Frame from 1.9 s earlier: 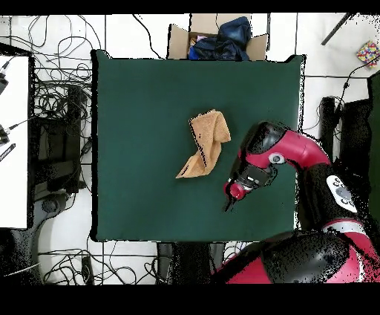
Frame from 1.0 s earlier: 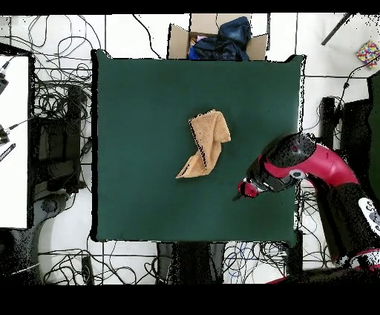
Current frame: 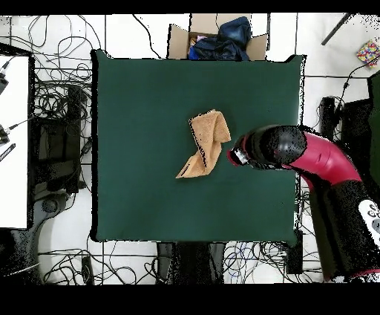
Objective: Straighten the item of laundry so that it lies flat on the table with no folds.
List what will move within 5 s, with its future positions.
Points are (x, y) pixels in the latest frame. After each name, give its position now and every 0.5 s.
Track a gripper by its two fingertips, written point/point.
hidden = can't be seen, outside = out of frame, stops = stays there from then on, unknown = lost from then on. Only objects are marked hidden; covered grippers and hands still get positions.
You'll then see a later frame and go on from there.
tan towel: (207, 143) (206, 143) (200, 143) (191, 143) (188, 139) stops
gripper: (229, 153)/(238, 145) (216, 149)/(225, 142) (197, 169)/(203, 163) (185, 176)/(190, 171) (188, 166)/(194, 161) (203, 137)/(211, 131) (219, 129)/(229, 124) (220, 137)/(232, 133) (219, 145)/(230, 143) (216, 147)/(227, 144) (207, 161)/(218, 160)

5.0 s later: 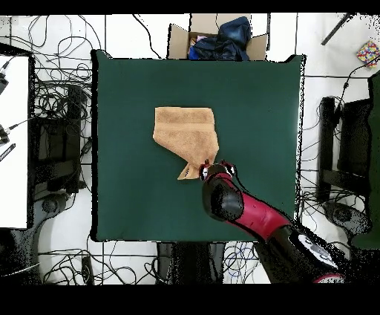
gripper: (207, 161)/(218, 160) (198, 168)/(208, 167) (190, 177)/(202, 177) (195, 183)/(206, 184) (203, 194)/(213, 196) (198, 206)/(207, 208) (188, 197)/(198, 199) (180, 192)/(190, 194) (163, 191)/(174, 191) (158, 188)/(168, 187) (173, 186)/(183, 185)

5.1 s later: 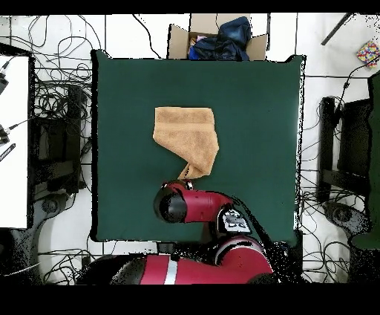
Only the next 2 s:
gripper: (174, 185)/(184, 183) (175, 180)/(185, 179) (176, 180)/(186, 178) (180, 180)/(190, 178) (202, 189)/(213, 187)

